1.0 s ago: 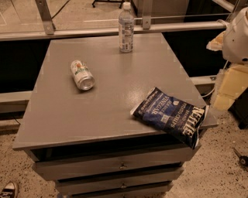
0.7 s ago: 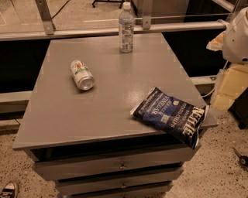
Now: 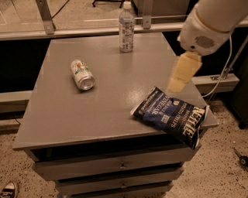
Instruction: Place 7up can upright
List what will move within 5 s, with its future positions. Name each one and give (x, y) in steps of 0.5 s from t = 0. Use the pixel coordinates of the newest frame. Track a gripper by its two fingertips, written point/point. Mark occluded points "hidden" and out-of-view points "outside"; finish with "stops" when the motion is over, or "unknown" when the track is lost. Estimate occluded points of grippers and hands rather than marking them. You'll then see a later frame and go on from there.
7up can: (83, 75) (83, 75) (83, 75) (83, 75) (83, 75) (83, 75) (83, 75) (83, 75) (83, 75) (89, 72) (90, 62)
robot gripper with yellow fingers: (170, 94)/(178, 40) (149, 85)/(164, 35) (143, 82)/(159, 34) (118, 73)/(140, 29) (82, 59)/(110, 24) (75, 64)/(109, 36) (68, 69)/(109, 49) (65, 74)/(107, 58) (70, 76)/(102, 61) (77, 71)/(97, 61) (78, 60)/(98, 51)

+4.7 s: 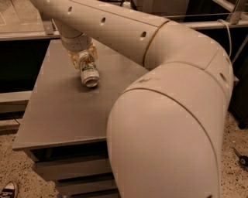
7up can: (89, 70) (91, 59) (89, 52) (87, 47) (84, 43) (79, 48) (75, 52) (75, 54) (77, 59) (79, 64) (78, 66)
robot gripper with yellow fingers: (77, 69)/(97, 59) (78, 56)/(98, 46) (78, 47)/(95, 38) (76, 41)/(91, 31) (74, 37)/(88, 27) (69, 43)/(82, 31) (64, 50)/(76, 35) (65, 53)/(77, 37) (68, 57)/(81, 43) (70, 61)/(83, 48) (66, 70)/(97, 43)

